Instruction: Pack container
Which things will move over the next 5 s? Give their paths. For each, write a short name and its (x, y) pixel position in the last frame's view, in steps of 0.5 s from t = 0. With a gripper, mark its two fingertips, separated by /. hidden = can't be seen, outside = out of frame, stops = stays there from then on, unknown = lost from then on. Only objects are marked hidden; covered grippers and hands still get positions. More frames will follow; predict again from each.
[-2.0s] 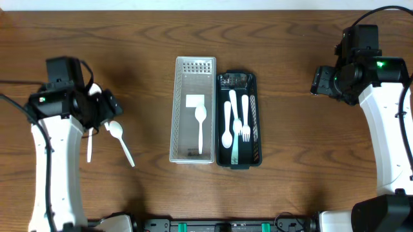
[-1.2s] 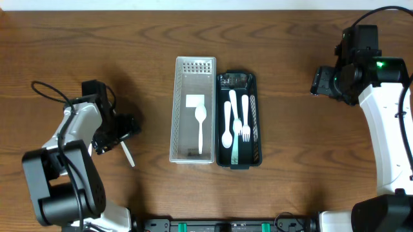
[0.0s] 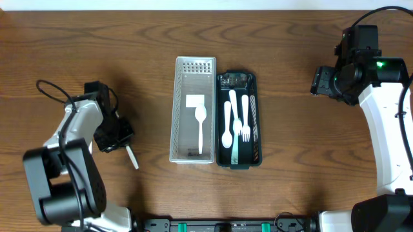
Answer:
white plastic spoon: (128, 145) (176, 122) (183, 130) (190, 135) stops
white plastic spoon: hidden (99, 106) (99, 106) (99, 106) (99, 106) (99, 106) (99, 106) (100, 106) (103, 103) (124, 104) (174, 114)
robot's left gripper: (127, 145)/(127, 145) (174, 116)/(174, 116) (196, 129)/(199, 130) (119, 98)/(154, 97) (77, 107)/(107, 96) (86, 107)/(114, 98) (91, 111)/(114, 104) (99, 109)/(108, 107) (103, 108)/(104, 108) (127, 80)/(127, 80) (189, 103)/(189, 103)

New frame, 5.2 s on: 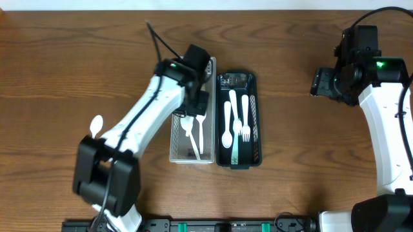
white plastic spoon: (93, 139) hidden hidden (93, 140) (93, 140) (93, 140) (95, 140) (95, 140) (95, 140) (93, 139) (111, 133)
robot's left gripper: (194, 110)/(195, 111) (168, 109)/(195, 116) (60, 122)/(100, 111) (73, 142)/(102, 131) (82, 146)/(110, 137) (88, 142)/(104, 138) (92, 141)/(100, 139) (91, 138)/(98, 136) (91, 138)/(98, 136) (92, 137)/(94, 136) (106, 135)/(106, 134)

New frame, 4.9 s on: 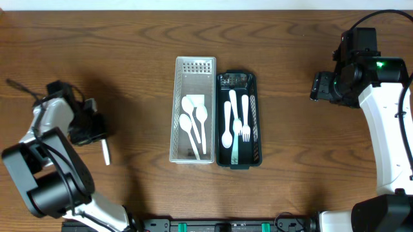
white plastic spoon: (103, 139) (161, 97) (194, 118) (193, 122) stops
robot's left gripper: (102, 138)/(102, 138) (158, 94)/(159, 94) (195, 113)/(198, 114) (171, 89)/(200, 99) (117, 59)/(152, 62) (91, 102)/(132, 101) (96, 141)/(134, 139) (98, 147)/(135, 145) stops
robot's right gripper: (315, 92)/(341, 98) (315, 88)/(341, 94) (313, 85)/(342, 92) (312, 54)/(348, 61) (321, 43)/(359, 50) (331, 110)/(371, 119) (324, 159)/(362, 167) (323, 160)/(362, 168) (321, 128)/(360, 132) (299, 130)/(335, 128) (299, 130)/(335, 128)

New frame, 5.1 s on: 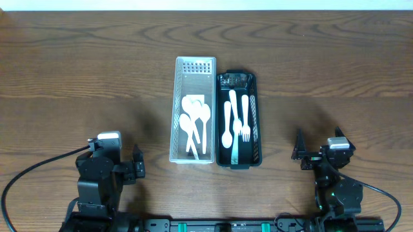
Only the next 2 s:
robot's left gripper: (98, 147)/(136, 146) (91, 149)/(129, 146) (95, 130)/(133, 127) (104, 133)/(139, 132) (104, 133)/(140, 132)

